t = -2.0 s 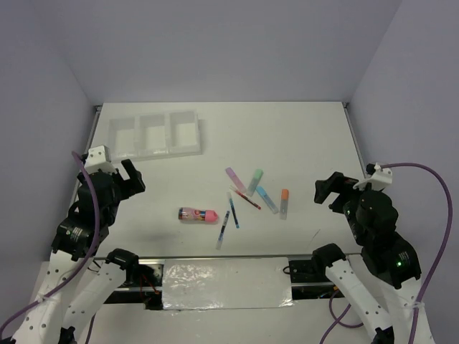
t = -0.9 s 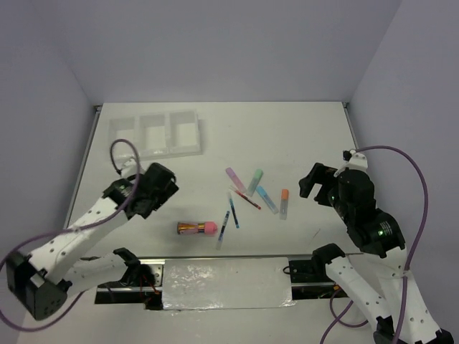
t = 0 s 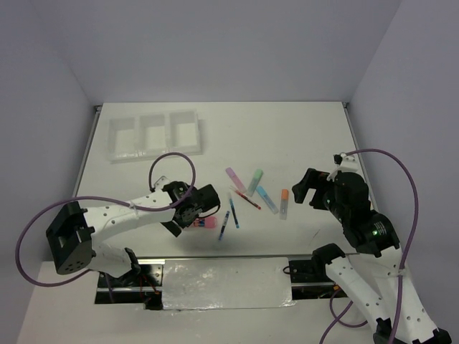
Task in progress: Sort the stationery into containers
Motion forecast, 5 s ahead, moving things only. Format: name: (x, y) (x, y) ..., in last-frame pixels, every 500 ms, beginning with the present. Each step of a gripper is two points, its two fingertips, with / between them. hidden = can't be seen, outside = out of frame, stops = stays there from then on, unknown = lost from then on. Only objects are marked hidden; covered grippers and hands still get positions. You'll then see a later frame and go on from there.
pink-capped tube of pens: (196, 222) (198, 217) (200, 213) (194, 170) (180, 119) (182, 121) (183, 127) (186, 130) stops
robot's left gripper: (178, 227)/(196, 208) (178, 227)/(194, 209) (177, 220)/(187, 208) (174, 150)/(190, 144) (171, 95)/(187, 97) (172, 100)/(186, 103) (166, 100)/(186, 103) (156, 87)/(181, 84) (143, 157)/(167, 150) (141, 182)/(166, 181) (146, 182)/(170, 181)
robot's right gripper: (294, 187)/(319, 191) (293, 187)/(317, 191) (292, 188)/(316, 191) (291, 187)/(315, 190) (289, 187)/(312, 189) (285, 183)/(308, 185) (279, 181)/(302, 183) (266, 186)/(288, 186) (254, 182)/(267, 181) (254, 178)/(265, 179) (254, 173)/(260, 174)

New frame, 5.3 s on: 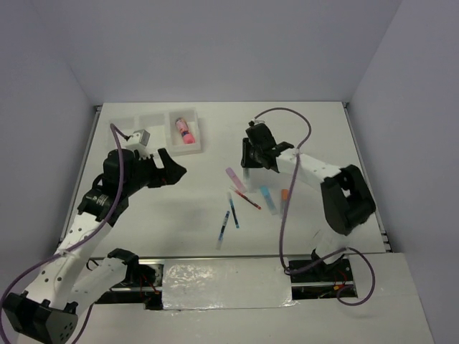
green highlighter: (246, 174) (214, 178) (210, 180) (202, 171) (173, 141) (158, 128) (158, 131) (159, 135) stops
pink highlighter: (235, 179) (235, 179) (235, 179) (235, 179) (235, 179) (235, 179) (235, 179) (234, 180) (235, 179) (233, 175) (226, 167)
robot's left gripper: (165, 171)/(185, 169) (198, 165)/(211, 161) (199, 165)/(210, 162) (204, 162)/(207, 161) (161, 123)/(167, 121) (151, 113)/(157, 111) (140, 116)/(161, 109) (118, 116)/(144, 108) (132, 150)/(156, 143) (163, 161)/(183, 155) (209, 159)/(225, 155)
robot's right gripper: (242, 163)/(248, 163) (207, 177)/(211, 173) (203, 179)/(207, 174) (203, 174)/(207, 170) (227, 166)/(249, 157) (245, 184)/(267, 175) (237, 181)/(252, 175) (234, 176)/(244, 172) (231, 179)/(240, 176) (235, 178)/(239, 176) (223, 167)/(227, 165)

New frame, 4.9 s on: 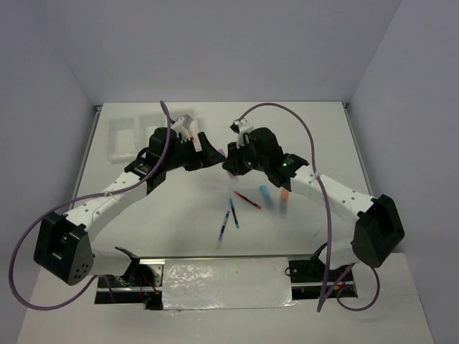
pink highlighter: (228, 166) (221, 171) (212, 164) (183, 142) (156, 127) (154, 136) (156, 138) (156, 138) hidden (156, 138) (156, 138)
blue highlighter: (268, 199) (268, 199) (268, 199) (268, 199) (268, 199) (268, 199) (268, 199) (265, 196) (255, 187) (236, 178) (202, 159)
robot's left gripper: (207, 161)/(224, 157) (218, 154)/(223, 153) (212, 151)/(216, 150) (164, 109)/(169, 108) (142, 109)/(148, 108) (133, 112)/(155, 107) (136, 116)/(163, 110) (143, 151)/(169, 147) (208, 165)/(227, 164) (235, 164)/(242, 163) (189, 119)/(194, 118)
robot's right gripper: (224, 165)/(228, 163) (217, 171)/(221, 168) (208, 168)/(224, 161) (241, 164)/(262, 160) (248, 169)/(269, 163) (250, 174)/(272, 170) (261, 199)/(276, 196) (266, 203)/(272, 202) (249, 190)/(254, 189) (233, 180)/(237, 179) (245, 166)/(267, 165)

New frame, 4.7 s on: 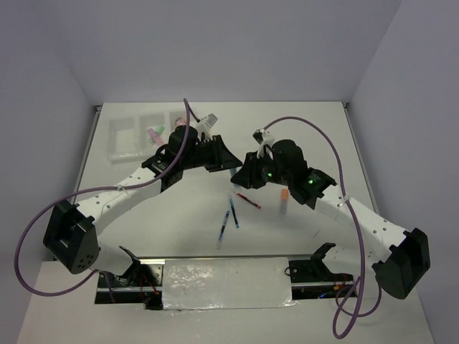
blue highlighter: (235, 178) (185, 149) (155, 131) (163, 136) (163, 136) (163, 136) (163, 136) (163, 136) (163, 136) (164, 136) hidden
orange highlighter: (284, 204) (284, 204) (284, 204) (284, 204) (279, 199) (268, 191) (256, 185) (207, 152) (161, 133) (150, 135) (150, 135)
robot's left gripper: (238, 163)/(241, 163) (154, 106)/(159, 104) (139, 123)/(156, 118) (143, 112)/(165, 105) (157, 142)/(181, 137) (233, 174)/(251, 173) (251, 171)/(262, 170) (220, 144)/(225, 143) (145, 110)/(152, 107) (136, 125)/(157, 118) (151, 132)/(174, 126)
robot's right gripper: (232, 179)/(236, 177) (259, 166)/(282, 166) (262, 181)/(285, 180) (272, 201)/(291, 203) (278, 205)/(286, 206) (264, 189)/(269, 189) (253, 188)/(257, 187) (255, 180)/(277, 179) (260, 187)/(283, 184) (257, 190)/(275, 186) (252, 201)/(262, 197)

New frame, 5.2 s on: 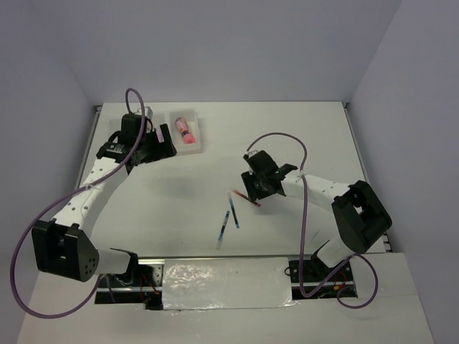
red pen: (245, 197) (246, 192) (230, 186) (213, 175) (139, 140) (122, 138) (123, 142) hidden (123, 142) stops
slim blue pen: (233, 210) (233, 210) (233, 210) (233, 210) (233, 210) (233, 210) (233, 210) (234, 209) (234, 209) (228, 202) (219, 193)
robot's left gripper: (152, 156)/(175, 150) (160, 163)/(181, 157) (208, 174)/(222, 170) (218, 163)/(220, 162) (120, 121)/(123, 119) (107, 125)/(116, 121) (107, 129)/(127, 118) (121, 128)/(143, 117) (159, 166)/(180, 158) (200, 173)/(216, 167) (220, 176)/(226, 174)
robot's right gripper: (250, 198)/(260, 194) (249, 197)/(250, 197) (230, 189)/(230, 189) (213, 184)/(221, 181) (234, 187)/(246, 185) (234, 192)/(246, 189) (235, 210)/(246, 207) (234, 216)/(243, 214) (236, 211)/(236, 211) (227, 203)/(227, 203) (220, 194)/(220, 194)

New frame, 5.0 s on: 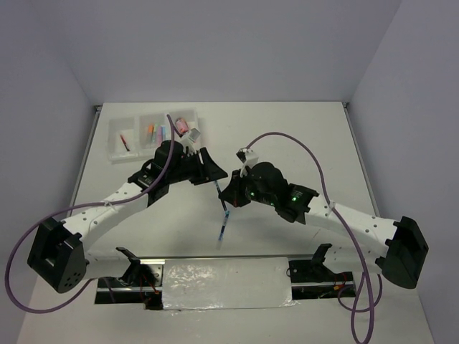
slim blue pen: (220, 194) (195, 165) (142, 134) (120, 129) (126, 140) stops
blue pen with clear cap: (223, 229) (223, 229) (223, 229) (223, 229) (223, 229) (223, 229) (224, 229) (219, 219) (212, 207) (206, 190) (154, 140)
robot's left gripper: (219, 176)/(227, 174) (199, 152)/(202, 152) (124, 114)/(127, 112) (108, 117)/(113, 115) (102, 124)/(121, 112) (112, 112)/(136, 101) (123, 161)/(147, 152) (176, 181)/(191, 175) (208, 181)/(216, 181) (214, 179)/(214, 179) (124, 116)/(124, 115)
robot's right gripper: (221, 195)/(221, 195) (226, 181)/(240, 178) (246, 189)/(261, 186) (241, 200)/(254, 196) (228, 206)/(241, 201) (216, 215)/(231, 215) (225, 223)/(226, 223) (220, 217)/(220, 217) (209, 198)/(209, 198) (208, 187)/(217, 183) (247, 176)/(270, 175)

